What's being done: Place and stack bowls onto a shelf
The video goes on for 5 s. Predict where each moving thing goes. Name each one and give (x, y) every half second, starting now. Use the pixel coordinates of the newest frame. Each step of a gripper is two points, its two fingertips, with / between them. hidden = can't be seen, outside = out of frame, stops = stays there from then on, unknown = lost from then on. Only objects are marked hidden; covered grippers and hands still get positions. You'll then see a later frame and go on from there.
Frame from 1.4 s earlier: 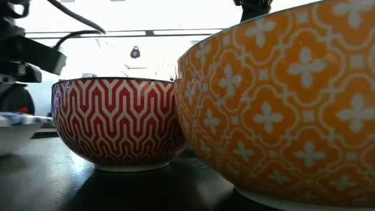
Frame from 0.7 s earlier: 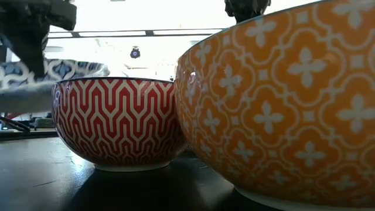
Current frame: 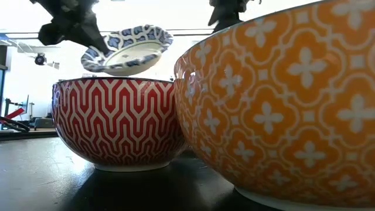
white scalloped bowl with blue patterned rim: (127, 51) (143, 45) (160, 39) (177, 33) (180, 34) (186, 38) (207, 56) hidden hidden hidden hidden
left gripper: (109, 52)/(105, 56) (124, 47)/(121, 51) (139, 43)/(136, 46) (154, 38)/(151, 40) (156, 38)/(154, 40) (164, 27)/(155, 36) (167, 19)/(160, 30) (165, 24)/(159, 33) (161, 36)/(155, 41) (160, 47)/(154, 50) (154, 50)/(152, 52)
right gripper: (208, 25)/(211, 35) (203, 24)/(208, 36) (198, 23)/(205, 36) (193, 22)/(202, 36) (199, 29)/(203, 34) (203, 33)/(206, 37) (219, 53)/(223, 56) (246, 61)/(250, 63) (269, 60)/(273, 62) (289, 60)/(292, 62) (297, 70)/(301, 71)

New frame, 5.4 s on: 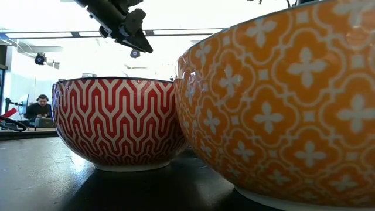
left gripper: (153, 51)/(151, 53) (153, 50)/(151, 52) (154, 48)/(151, 50) (154, 46)/(152, 48) (154, 46)/(152, 48) (155, 47)/(152, 49) (143, 69)/(140, 70) (129, 97)/(126, 98) (114, 125)/(111, 125) (111, 131)/(108, 131) (109, 100)/(105, 101)
right gripper: (305, 76)/(308, 77) (308, 80)/(311, 81) (308, 82)/(314, 83) (306, 81)/(317, 82) (302, 79)/(317, 80) (298, 76)/(314, 77) (295, 73)/(309, 74) (291, 69)/(304, 71) (287, 66)/(300, 67) stops

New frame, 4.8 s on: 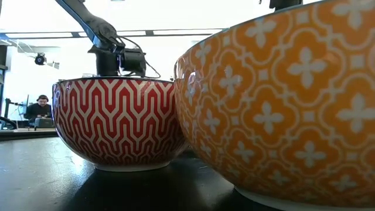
white scalloped bowl: hidden hidden (144, 12) hidden hidden hidden hidden hidden (236, 0) (250, 5) (250, 8)
left gripper: (111, 129)/(107, 129) (107, 68)/(103, 69) (103, 6)/(99, 9) outside outside outside outside outside outside outside outside

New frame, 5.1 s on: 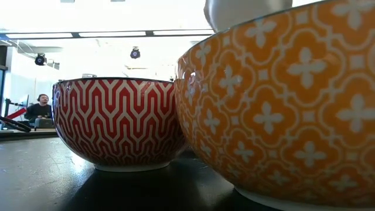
white scalloped bowl: (248, 8) (255, 31) hidden hidden hidden hidden hidden hidden hidden hidden hidden
right gripper: outside (261, 36)/(265, 39) (262, 51)/(266, 53) (269, 65)/(273, 67) (280, 73)/(284, 74) (287, 77)/(291, 79) (285, 78)/(294, 79) (284, 74)/(296, 75) (285, 62)/(298, 63) (294, 52)/(307, 53) outside

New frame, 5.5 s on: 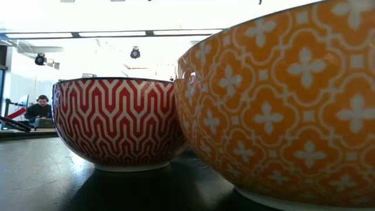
blue-grey patterned bowl: hidden hidden hidden hidden hidden (325, 1) (270, 6) hidden hidden hidden hidden
right gripper: outside outside outside outside outside outside outside (252, 45)/(255, 46) (257, 59)/(260, 60) (255, 72)/(259, 73) (245, 77)/(249, 78)

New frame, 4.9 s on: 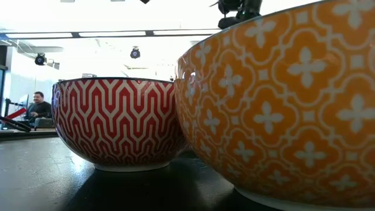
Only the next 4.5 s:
left gripper: (148, 2)/(145, 4) (147, 2)/(144, 5) (147, 2)/(144, 5) (147, 2)/(144, 5) (148, 3)/(145, 6) (149, 9)/(141, 10) (144, 37)/(119, 25) (128, 61)/(91, 53) (103, 83)/(59, 89) (83, 101)/(34, 117)
right gripper: (246, 76)/(250, 77) (244, 80)/(248, 81) (242, 82)/(249, 83) (239, 78)/(253, 80) (242, 60)/(256, 61) (244, 46)/(258, 47) outside outside outside outside

